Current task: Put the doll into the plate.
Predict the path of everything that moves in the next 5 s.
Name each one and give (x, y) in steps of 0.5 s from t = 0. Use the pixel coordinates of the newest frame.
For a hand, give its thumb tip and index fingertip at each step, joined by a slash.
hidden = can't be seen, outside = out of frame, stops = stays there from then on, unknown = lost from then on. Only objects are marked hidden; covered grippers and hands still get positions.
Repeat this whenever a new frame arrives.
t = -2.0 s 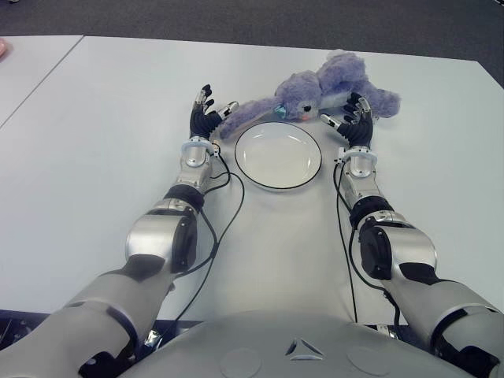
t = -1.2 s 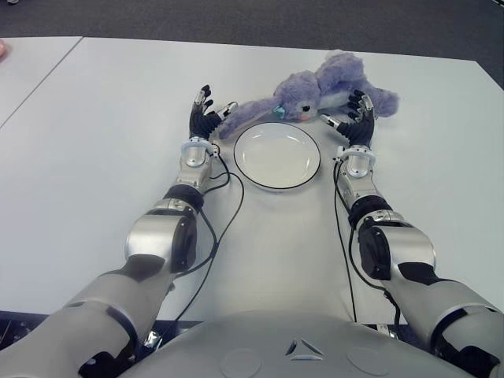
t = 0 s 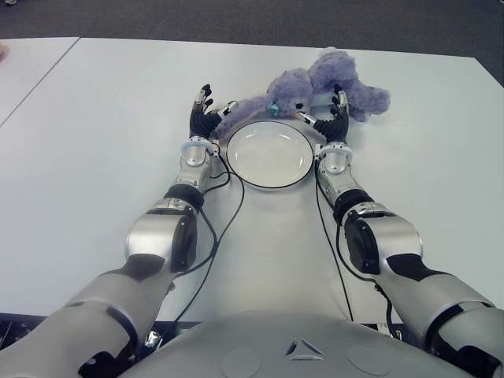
white plate with dark rim: (270, 154) (265, 154) (265, 154) (265, 154) (265, 152) (263, 150) (262, 146) stops
right robot hand: (297, 114)/(336, 87) (288, 120)/(321, 89) (287, 124)/(316, 91) (289, 113)/(321, 75) (287, 100)/(322, 59) (283, 105)/(322, 59) (275, 99)/(311, 57) (287, 100)/(308, 56) (305, 93)/(322, 55) (323, 92)/(337, 57) (342, 92)/(353, 59)

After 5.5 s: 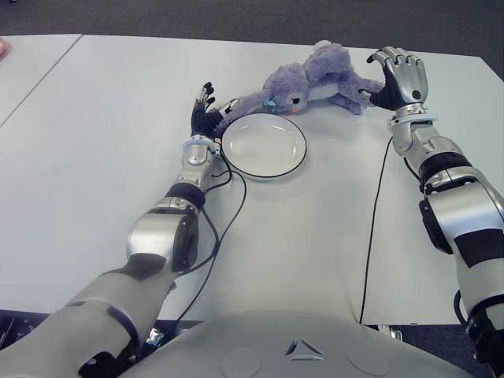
right robot hand: (360, 91)/(368, 61) (367, 93)/(374, 61) (374, 95)/(380, 62) (366, 103)/(372, 66) (353, 102)/(352, 73) (351, 96)/(345, 74) (350, 94)/(343, 72) (357, 92)/(350, 71) (363, 89)/(357, 70) (376, 94)/(365, 78) (370, 100)/(364, 81)

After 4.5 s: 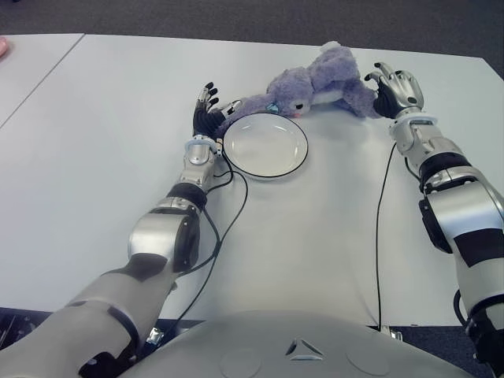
purple plush rabbit doll: (310, 87) (307, 89) (299, 85) (294, 82) (294, 83) (293, 81) (294, 81) (297, 81) stops
right robot hand: (376, 94)/(365, 78) (370, 100)/(364, 81) (339, 111)/(338, 80) (317, 119)/(319, 82) (318, 120)/(319, 88) (323, 120)/(316, 96) (322, 121)/(312, 98) (316, 126)/(304, 100) (312, 132)/(297, 108) (309, 139)/(293, 119) (309, 142)/(292, 125)

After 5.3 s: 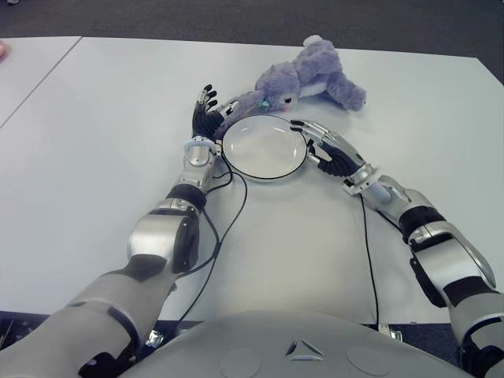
right robot hand: (310, 143)/(291, 128) (323, 108)/(320, 75) (336, 72)/(349, 23) (349, 64)/(370, 13) (361, 66)/(386, 17) (362, 83)/(379, 43) (359, 102)/(366, 72) (352, 108)/(352, 83) (347, 111)/(342, 88) stops

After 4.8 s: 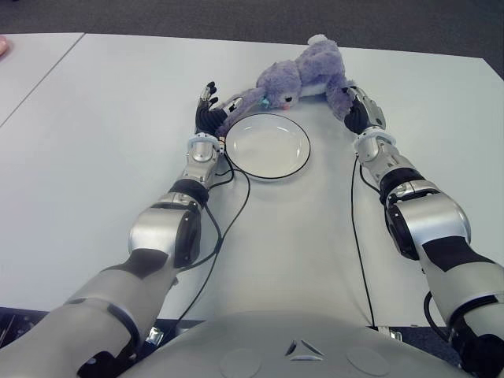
purple plush rabbit doll: (298, 82) (292, 81) (289, 84) (293, 86) (297, 86) (300, 87) (290, 84) (289, 84) (273, 81) (266, 80) (266, 80)
white plate with dark rim: (265, 146) (265, 146) (269, 146) (275, 146) (278, 146) (281, 146) (273, 146) (270, 146) (276, 146) stops
left robot hand: (241, 99)/(213, 83) (232, 97)/(202, 78) (204, 93)/(172, 65) (202, 90)/(175, 54) (229, 87)/(212, 44) (255, 84)/(248, 33) (297, 76)/(306, 15) (295, 95)/(309, 41) (263, 122)/(267, 76) (259, 123)/(261, 78) (257, 124)/(261, 79)
right robot hand: (349, 111)/(343, 90) (347, 117)/(343, 94) (350, 128)/(343, 104) (362, 138)/(351, 113) (371, 143)/(362, 116) (381, 147)/(372, 119) (373, 144)/(365, 112) (374, 148)/(371, 117) (400, 164)/(400, 132) (405, 167)/(406, 135) (407, 169)/(409, 136)

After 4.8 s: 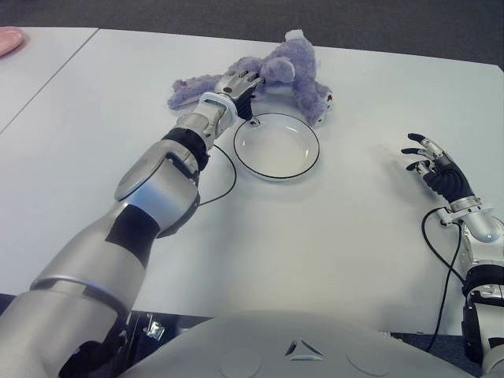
purple plush rabbit doll: (266, 80) (266, 80) (275, 81) (283, 84) (290, 87) (293, 88) (293, 88) (293, 88) (296, 89) (300, 89) (305, 92)
white plate with dark rim: (276, 146) (274, 143) (277, 145) (284, 161) (291, 177) (292, 182) (291, 182) (291, 182) (294, 183) (298, 183) (301, 184)
left robot hand: (258, 124)/(261, 80) (255, 123)/(261, 79) (265, 131)/(279, 91) (269, 150)/(294, 116) (274, 169)/(308, 141) (277, 177)/(317, 149) (275, 154)/(320, 124) (255, 117)/(288, 78) (234, 107)/(247, 67) (230, 121)/(230, 86) (244, 129)/(239, 96)
right robot hand: (407, 169)/(409, 135) (407, 169)/(409, 136) (409, 170)/(411, 137) (404, 167)/(405, 134) (399, 165)/(400, 132) (397, 163)/(396, 130) (395, 163)/(395, 130) (395, 163)/(396, 130) (399, 166)/(399, 134) (402, 169)/(402, 137) (407, 174)/(408, 142)

